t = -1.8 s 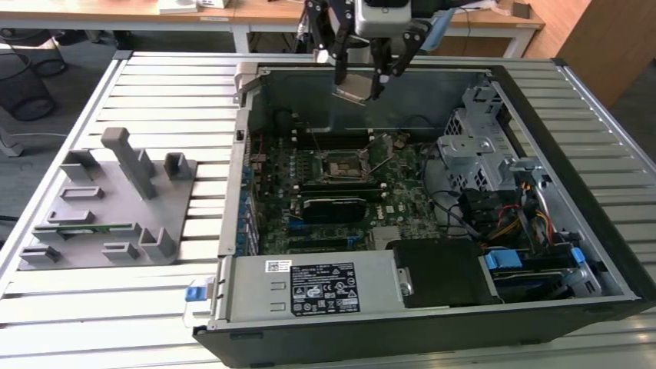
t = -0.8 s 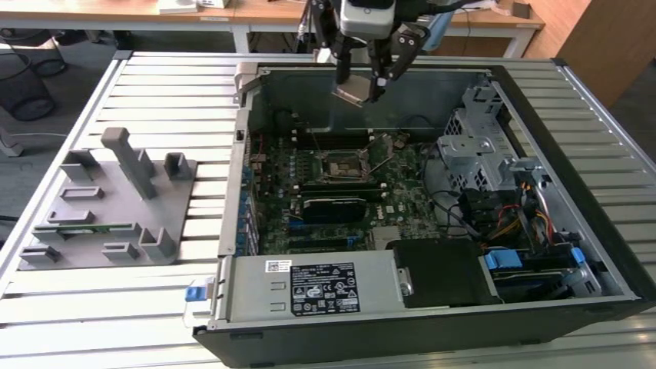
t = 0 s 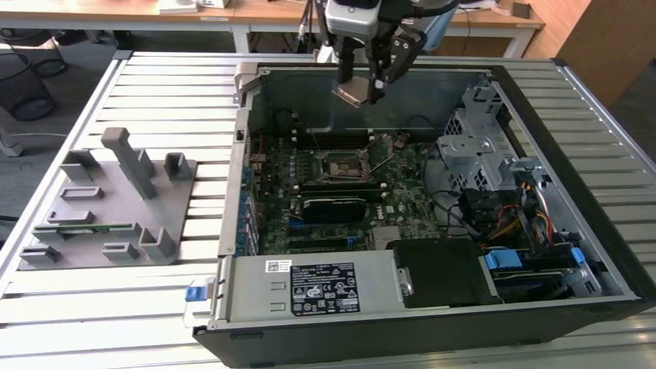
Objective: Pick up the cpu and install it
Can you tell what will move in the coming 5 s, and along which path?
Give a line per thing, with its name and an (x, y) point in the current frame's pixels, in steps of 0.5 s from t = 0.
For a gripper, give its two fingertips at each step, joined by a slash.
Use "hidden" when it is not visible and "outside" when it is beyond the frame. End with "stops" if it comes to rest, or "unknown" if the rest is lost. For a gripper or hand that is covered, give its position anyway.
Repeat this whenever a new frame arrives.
gripper: (371, 109)/(347, 93) (370, 110)/(348, 93) (369, 111)/(349, 93) (369, 112)/(350, 93) (368, 112)/(351, 93) (367, 114)/(352, 94) (366, 116)/(353, 96) (365, 118)/(354, 98) (364, 120)/(354, 99) stops

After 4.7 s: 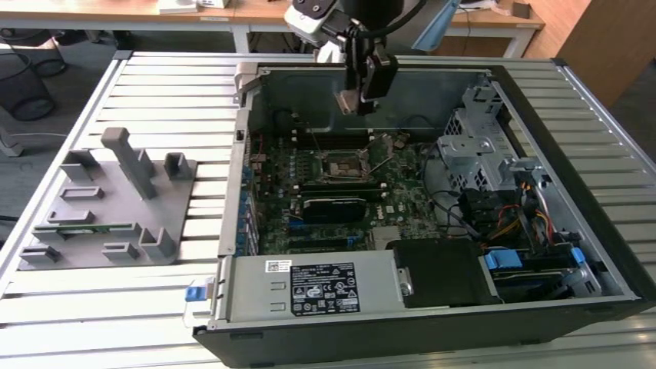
square silver CPU: (355, 100) (355, 104) (354, 108) (354, 112) (353, 117) (353, 120) (352, 122) (352, 124) (351, 126) stops
gripper: (362, 121)/(353, 100) (361, 125)/(354, 104) (360, 128)/(355, 107) (359, 132)/(355, 111) (358, 136)/(354, 115) (357, 140)/(353, 119) (357, 143)/(353, 122) (356, 145)/(353, 124) stops

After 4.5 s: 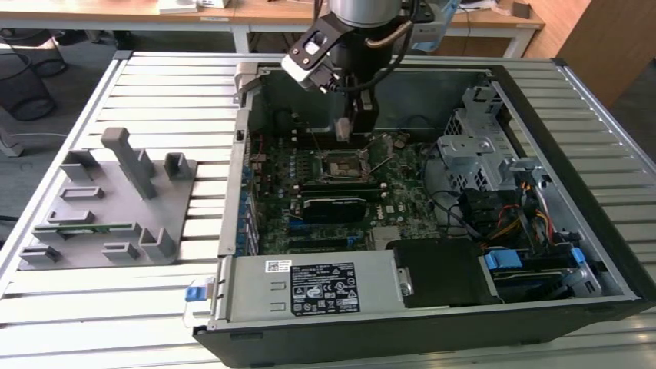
square silver CPU: (351, 128) (350, 130) (350, 133) (349, 135) (349, 137) (348, 140) (348, 144) (347, 147) stops
gripper: (355, 147)/(351, 127) (355, 149)/(351, 128) (354, 152)/(350, 132) (353, 154)/(350, 133) (352, 156)/(349, 135) (351, 159)/(348, 139) (350, 162)/(347, 142) (349, 165)/(347, 145) stops

